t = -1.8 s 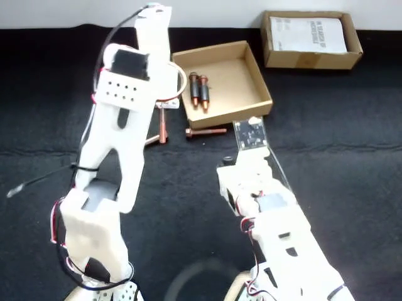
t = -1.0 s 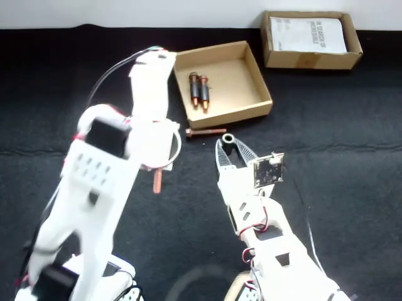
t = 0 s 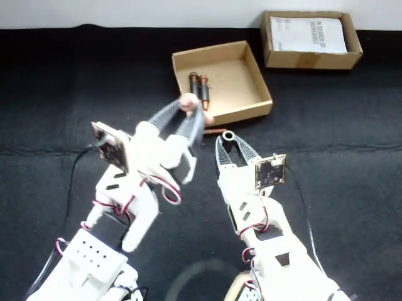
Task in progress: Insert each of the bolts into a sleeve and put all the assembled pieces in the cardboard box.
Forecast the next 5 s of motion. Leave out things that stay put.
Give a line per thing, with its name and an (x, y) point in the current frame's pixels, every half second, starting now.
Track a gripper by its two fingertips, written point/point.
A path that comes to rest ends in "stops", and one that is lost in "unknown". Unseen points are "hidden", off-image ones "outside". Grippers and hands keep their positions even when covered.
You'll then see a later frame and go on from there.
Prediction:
copper bolt: (198, 110) (222, 128) (225, 126) (228, 126) (228, 132) (228, 141) (227, 142) (227, 142) (227, 155) (227, 148) (221, 109)
black sleeve: (228, 141) (228, 141) (228, 141) (228, 141) (228, 142) (227, 143) (227, 144) (227, 144) (227, 155) (227, 147) (221, 108)
left gripper: (181, 102)/(199, 104) (212, 117)/(229, 121) (217, 115)/(233, 120) (221, 115)/(236, 122) (221, 123)/(236, 129) (217, 131)/(236, 140) (215, 134)/(235, 143) (199, 124)/(208, 127) (148, 134)/(153, 135) (112, 147)/(116, 148) (118, 164)/(122, 165)
right gripper: (219, 137)/(236, 136) (219, 137)/(236, 136) (219, 137)/(236, 136) (219, 138)/(236, 137) (219, 138)/(236, 138) (218, 139)/(237, 139) (217, 139)/(236, 139) (217, 139)/(236, 139) (218, 151)/(236, 150) (216, 144)/(235, 143) (212, 105)/(229, 103)

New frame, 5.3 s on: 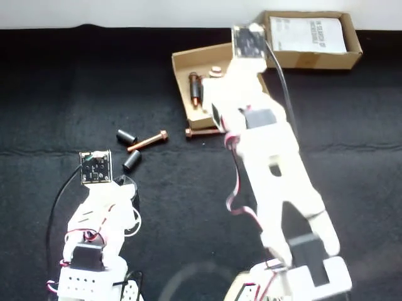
copper bolt: (217, 85) hidden hidden hidden hidden hidden (215, 97) stops
black sleeve: (217, 84) hidden hidden hidden hidden hidden (215, 102) stops
left gripper: (122, 176)/(126, 176) (122, 176)/(126, 176) (121, 175)/(125, 176) (117, 174)/(122, 175) (97, 170)/(102, 170) (41, 186)/(46, 184) (5, 212)/(9, 208) (3, 216)/(6, 213) stops
right gripper: (209, 83)/(225, 80) (214, 72)/(229, 70) (221, 85)/(235, 83) (219, 97)/(234, 96) (196, 96)/(213, 93) (172, 106)/(189, 101) (144, 129)/(161, 129) (128, 152)/(145, 158) (125, 155)/(141, 163) (125, 155)/(140, 163) (127, 152)/(140, 158)

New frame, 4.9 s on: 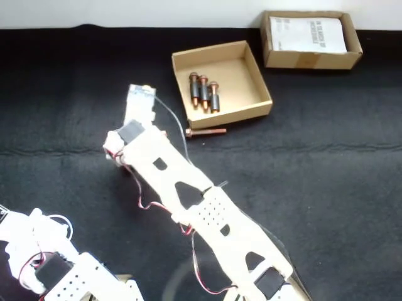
black sleeve: (132, 160) hidden hidden (175, 49) (204, 99) (248, 171) (283, 172) (302, 166) (307, 161) (306, 159) (302, 162)
left gripper: (3, 216)/(6, 213) (3, 216)/(6, 213) (3, 216)/(6, 213) (3, 216)/(6, 213) (15, 219)/(18, 216) (41, 221)/(45, 218) (79, 209)/(83, 208) (103, 177)/(111, 176) (155, 142)/(164, 149) (185, 130)/(193, 142) (189, 128)/(196, 140)
right gripper: (126, 155)/(138, 162) (132, 140)/(145, 144) (147, 114)/(162, 116) (159, 64)/(181, 65) (191, 96)/(214, 96) (237, 169)/(256, 171) (274, 168)/(291, 173) (295, 158)/(311, 165) (299, 153)/(314, 161) (298, 152)/(313, 160) (294, 154)/(309, 162)

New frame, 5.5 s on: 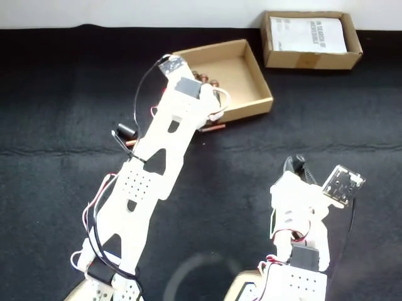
copper bolt: (215, 96) (216, 95) (217, 94) (216, 92) (210, 83) (208, 79) stops
black sleeve: (216, 100) (217, 100) (217, 99) (216, 97) (210, 87) (207, 84) stops
black sleeve: (298, 164) (298, 164) (298, 164) (296, 165) (288, 168) (288, 168) (288, 168) (288, 168) (287, 169) stops
copper bolt: (205, 129) (205, 128) (205, 127) (204, 124) (195, 113) (193, 112) (193, 111) (193, 109) (190, 110) (178, 119) (179, 126)
shallow square cardboard box: (222, 83) (222, 82) (222, 81) (221, 79) (218, 71) (217, 69) stops
copper bolt with black sleeve: (195, 88) (196, 87) (196, 87) (195, 84) (191, 74) (190, 70) stops
copper bolt with black sleeve: (205, 91) (206, 90) (206, 90) (205, 87) (201, 78) (199, 74) stops
left gripper: (192, 127)/(199, 137) (192, 126)/(199, 138) (191, 126)/(199, 139) (188, 122)/(196, 136) (176, 110)/(186, 125) (170, 105)/(178, 117) (171, 105)/(178, 116) (173, 104)/(179, 115) (174, 105)/(179, 113) (170, 109)/(177, 109) (173, 114)/(181, 113)
right gripper: (290, 157)/(305, 164) (290, 157)/(305, 164) (290, 157)/(305, 164) (288, 158)/(303, 164) (280, 161)/(295, 167) (280, 161)/(295, 167) (280, 161)/(295, 167) (280, 161)/(295, 167) (279, 162)/(294, 168) stops

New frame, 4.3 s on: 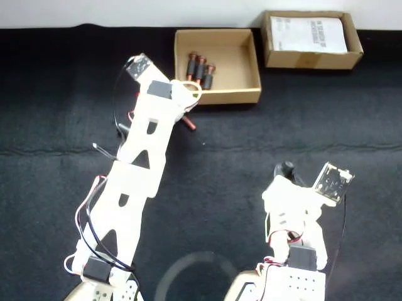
black sleeve: (286, 171) (286, 171) (286, 171) (286, 171) (286, 171) (279, 165) (266, 149) (268, 136) stops
copper bolt: (182, 115) (173, 124) (187, 131) (199, 136) (200, 137) (198, 125) (184, 90) (149, 50) (120, 70) (127, 126) (174, 112)
left gripper: (172, 108)/(178, 108) (166, 111)/(175, 110) (183, 118)/(191, 118) (197, 123)/(205, 124) (197, 123)/(205, 124) (194, 112)/(202, 112) (178, 75)/(187, 75) (140, 32)/(153, 32) (111, 54)/(126, 55) (119, 113)/(132, 115) (168, 102)/(181, 105)
right gripper: (278, 164)/(294, 171) (278, 164)/(294, 171) (278, 164)/(294, 171) (278, 164)/(294, 171) (278, 164)/(294, 171) (270, 159)/(286, 165) (257, 145)/(273, 150) (260, 132)/(277, 136) stops

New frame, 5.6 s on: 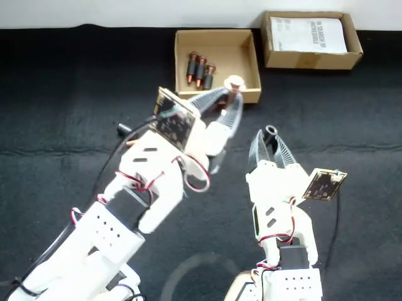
black sleeve: (269, 135) (257, 138) hidden hidden hidden hidden (249, 144) (250, 145) (255, 143) (259, 107) (261, 85)
copper bolt: (230, 96) (258, 107) (264, 93) (261, 108) (259, 122) (256, 137) (244, 145) (245, 147) (251, 146) (255, 109) (257, 87)
left gripper: (227, 89)/(240, 93) (257, 98)/(268, 104) (263, 83)/(275, 88) (260, 97)/(276, 104) (258, 110)/(276, 120) (255, 124)/(276, 137) (227, 129)/(256, 151) (160, 100)/(180, 104) (102, 122)/(107, 123) (99, 146)/(103, 146) (97, 160)/(101, 161)
right gripper: (261, 130)/(277, 135) (247, 135)/(264, 138) (242, 138)/(259, 140) (242, 138)/(259, 140) (241, 138)/(259, 141) (241, 139)/(259, 142) (240, 138)/(259, 142) (241, 139)/(261, 144) (247, 137)/(266, 142) (249, 99)/(270, 104) (250, 77)/(272, 81)

